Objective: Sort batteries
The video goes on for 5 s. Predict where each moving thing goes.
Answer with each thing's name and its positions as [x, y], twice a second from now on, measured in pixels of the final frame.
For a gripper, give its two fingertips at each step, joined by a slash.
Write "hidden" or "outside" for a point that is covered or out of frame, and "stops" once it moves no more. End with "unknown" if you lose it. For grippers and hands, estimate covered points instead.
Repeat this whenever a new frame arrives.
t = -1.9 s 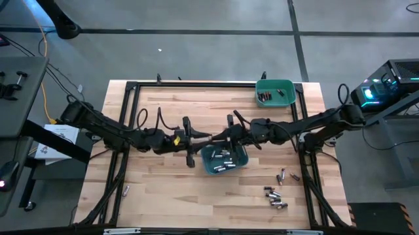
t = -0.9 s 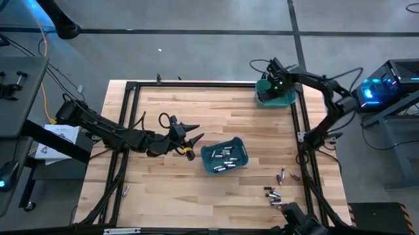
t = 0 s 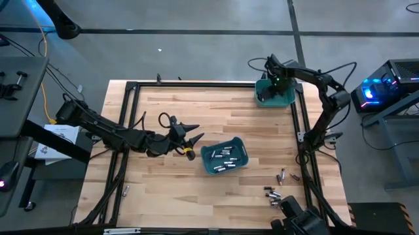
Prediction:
silver battery: [126, 191] [126, 191] [126, 191] [126, 191] [126, 191] [126, 191] hidden [135, 197] hidden hidden hidden
robot's left gripper: [200, 126]/[204, 134] [184, 146]/[186, 153] [140, 180]/[142, 185] [126, 184]/[128, 189] [123, 192]/[123, 193] [127, 194]/[127, 194] [123, 191]/[123, 191] [133, 179]/[133, 179] [138, 194]/[142, 200] [141, 197]/[148, 206] [138, 201]/[145, 209]
robot's right gripper: [274, 95]/[278, 93] [244, 85]/[248, 82] [226, 143]/[226, 137] [230, 154]/[230, 147] stops

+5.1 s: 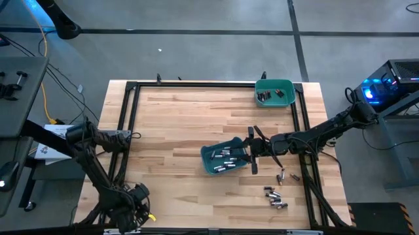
robot's left gripper: [139, 201]/[145, 209] [158, 197]/[159, 198] [212, 156]/[212, 158] [220, 153]/[219, 154] [223, 153]/[219, 155] [226, 142]/[222, 147] [223, 126]/[223, 129] [217, 124]/[217, 126] stops
robot's right gripper: [230, 155]/[230, 148] [231, 157]/[230, 150] [250, 163]/[248, 156] [253, 163]/[251, 156] [252, 160]/[251, 153] [256, 163]/[255, 157] [272, 164]/[274, 159] [289, 177]/[293, 172] [291, 179]/[295, 174] [292, 178]/[292, 177] [286, 150]/[287, 149]

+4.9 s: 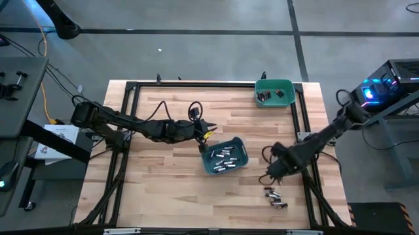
robot's right gripper: [288, 158]/[289, 158] [275, 120]/[275, 120] [270, 90]/[271, 90] [279, 83]/[279, 83] [273, 92]/[274, 91] [271, 94]/[273, 94] [271, 89]/[278, 86] [267, 142]/[271, 137] [276, 163]/[282, 160] [279, 169]/[286, 165] [279, 173]/[289, 170]

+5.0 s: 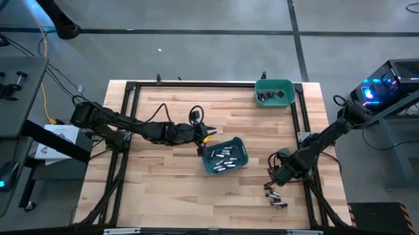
robot's left gripper: [216, 129]/[217, 131] [220, 117]/[220, 120] [215, 118]/[215, 120] [217, 121]/[218, 123] [215, 119]/[216, 121] [213, 113]/[214, 115] [202, 118]/[203, 121] [201, 121]/[201, 123] [203, 119]/[204, 121] [207, 130]/[207, 133] [209, 132]/[209, 135]
robot's right gripper: [279, 173]/[289, 170] [273, 171]/[283, 171] [277, 173]/[288, 173] [281, 170]/[285, 169] [281, 169]/[282, 169] [242, 138]/[242, 137] [221, 152]/[221, 151] [224, 154]/[225, 150] [235, 175]/[237, 170] [267, 183]/[273, 180] [271, 182]/[281, 180]

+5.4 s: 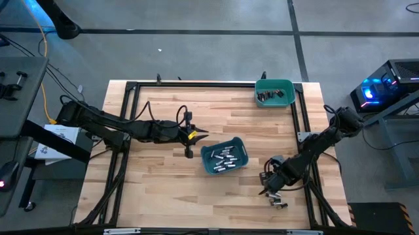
robot's left gripper: [209, 132]/[209, 135] [205, 130]/[206, 132] [201, 115]/[202, 117] stops
robot's right gripper: [272, 181]/[280, 179] [268, 166]/[269, 166] [268, 103]/[269, 103] [274, 96]/[274, 96] [275, 99]/[278, 99] [277, 89]/[282, 87] [257, 112]/[261, 109] [250, 158]/[255, 154] [260, 186]/[266, 178] [266, 192]/[269, 183] [267, 183]/[267, 182]

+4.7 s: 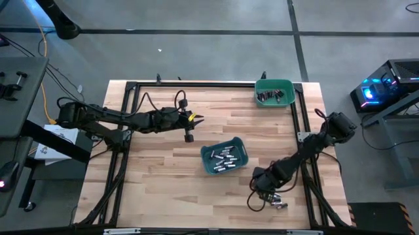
robot's left gripper: [204, 117]/[204, 119] [204, 117]/[204, 119] [207, 123]/[206, 125] [210, 123]/[209, 125] [209, 124]/[209, 127] [209, 124]/[209, 127] [208, 126]/[208, 129] [208, 132]/[208, 134] stops
robot's right gripper: [267, 189]/[269, 182] [265, 177]/[265, 177] [247, 154]/[248, 154] [255, 105]/[256, 104] [274, 87]/[275, 87] [274, 95]/[276, 95] [274, 87]/[279, 85] [248, 138]/[251, 134] [264, 189]/[271, 183] [271, 193]/[278, 185] [272, 190]/[274, 187]

